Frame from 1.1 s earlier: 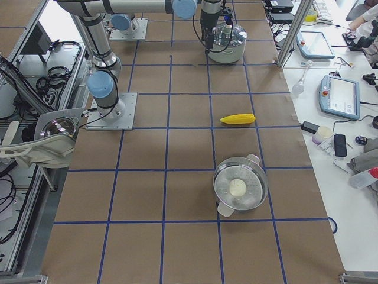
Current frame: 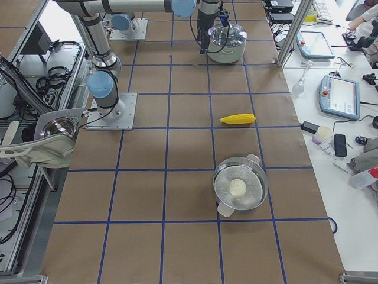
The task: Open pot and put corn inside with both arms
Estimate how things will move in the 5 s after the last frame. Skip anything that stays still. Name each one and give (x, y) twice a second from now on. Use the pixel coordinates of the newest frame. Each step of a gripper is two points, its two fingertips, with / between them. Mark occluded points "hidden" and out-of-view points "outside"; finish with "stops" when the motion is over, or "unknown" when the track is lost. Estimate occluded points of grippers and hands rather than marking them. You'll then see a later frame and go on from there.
yellow corn cob: (238, 119) (238, 119) (238, 119) (238, 119) (238, 119) (238, 119) (238, 119) (238, 119) (238, 118) (240, 115) (242, 103)
robot's left gripper: outside outside outside outside outside outside outside (223, 3)/(225, 10) (229, 15)/(232, 22) (229, 22)/(232, 29) (228, 25)/(231, 31)
robot's right gripper: (199, 41)/(202, 53) (200, 39)/(204, 51) (202, 40)/(205, 52) (215, 45)/(218, 57) (225, 69)/(226, 81) (235, 86)/(236, 98) (240, 102)/(241, 115) (240, 109)/(241, 121) (239, 112)/(239, 123) (240, 116)/(240, 121) (244, 103)/(244, 109)

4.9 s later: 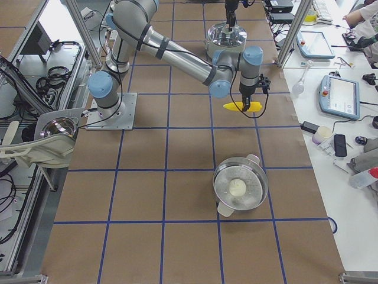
yellow corn cob: (243, 106) (238, 82) (234, 60) (231, 44) (229, 28) (229, 27) (228, 35) (227, 41) stops
glass pot lid: (227, 34) hidden hidden hidden hidden hidden (206, 17) stops
robot's left gripper: (228, 24)/(231, 31) (229, 24)/(231, 29) (233, 11)/(235, 15) outside/(227, 3) outside/(217, 1) (210, 3)/(211, 7) (209, 9)/(210, 13) (208, 11)/(209, 15) (208, 13)/(209, 16) (209, 9)/(210, 15) outside/(214, 2)
robot's right gripper: (244, 106)/(244, 112) (241, 83)/(241, 88) (235, 58)/(235, 62) (232, 40)/(233, 44) (229, 26)/(230, 30) (229, 26)/(230, 29) (230, 24)/(233, 30) (229, 22)/(234, 31) (223, 25)/(226, 35) (216, 32)/(218, 42) (210, 36)/(211, 47)

